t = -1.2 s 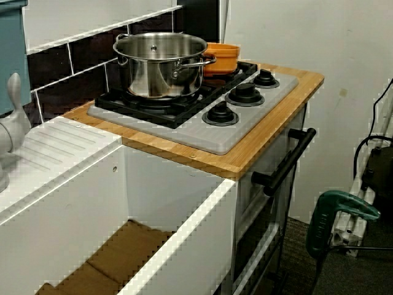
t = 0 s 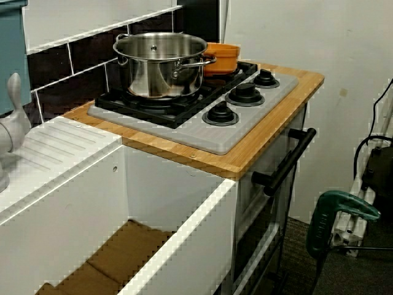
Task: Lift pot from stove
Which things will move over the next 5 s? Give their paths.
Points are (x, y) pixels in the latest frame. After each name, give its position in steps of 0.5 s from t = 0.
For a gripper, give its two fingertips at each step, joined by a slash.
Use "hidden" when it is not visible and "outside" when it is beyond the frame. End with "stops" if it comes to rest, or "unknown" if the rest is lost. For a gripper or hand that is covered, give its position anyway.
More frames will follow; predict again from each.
orange plastic pot: (212, 59) (212, 59) (212, 59) (212, 59) (212, 59) (214, 59) (216, 59) (219, 59) (225, 57) (231, 42) (236, 19)
black robot gripper: outside outside (235, 13)/(265, 13) (228, 28)/(258, 29) (221, 44)/(252, 46) (222, 53)/(249, 57) (228, 59)/(248, 65) (235, 63)/(249, 70) (243, 58)/(255, 63) outside outside

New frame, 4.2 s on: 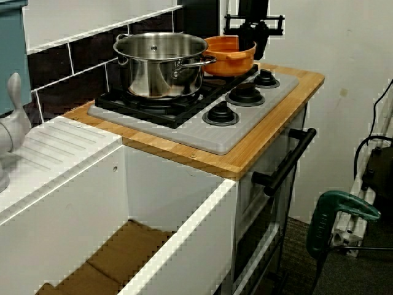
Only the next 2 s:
orange plastic pot: (228, 56) (233, 33) (239, 9) hidden hidden

